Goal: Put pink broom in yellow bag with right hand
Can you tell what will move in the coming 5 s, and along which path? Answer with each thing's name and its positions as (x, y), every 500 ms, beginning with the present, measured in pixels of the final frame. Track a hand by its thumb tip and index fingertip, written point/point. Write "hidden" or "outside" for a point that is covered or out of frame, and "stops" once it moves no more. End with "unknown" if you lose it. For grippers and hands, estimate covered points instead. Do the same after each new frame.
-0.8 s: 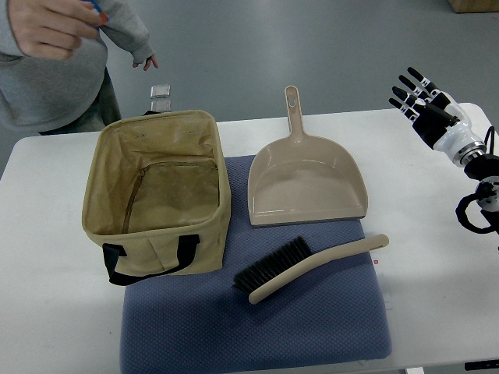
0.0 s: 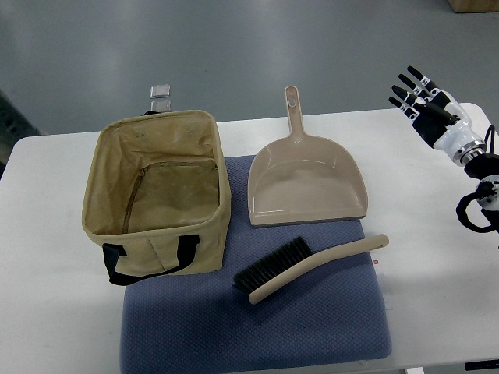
black and white robot hand: (415, 106)/(390, 99) (411, 107)/(385, 100) (409, 100)/(383, 93) (408, 100)/(382, 93) (405, 97)/(379, 90) (398, 98)/(374, 90) (374, 113)/(358, 102) (351, 147)/(336, 125) (342, 238)/(301, 187) (354, 270)/(308, 236) (356, 265)/(321, 242)

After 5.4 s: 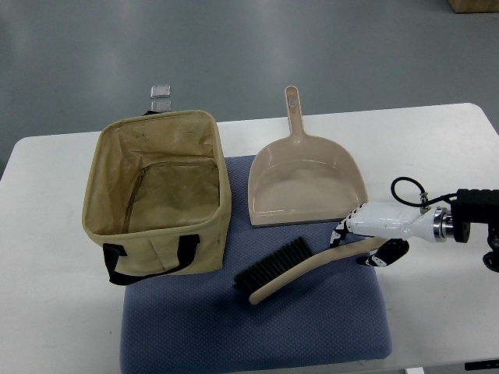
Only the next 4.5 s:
pink hand broom with black bristles: (301, 267) (296, 245) (278, 170) (260, 95) (206, 103) (167, 156) (164, 172) (161, 175) stops
black and white robot hand: (358, 261)/(331, 246) (347, 229)/(329, 218) (330, 143)/(313, 133) (314, 57)/(296, 47) (253, 55)/(234, 48) (211, 104)/(172, 80) (234, 91)/(191, 39) (293, 65)/(278, 21) (364, 62)/(377, 51) (369, 94)/(381, 89)

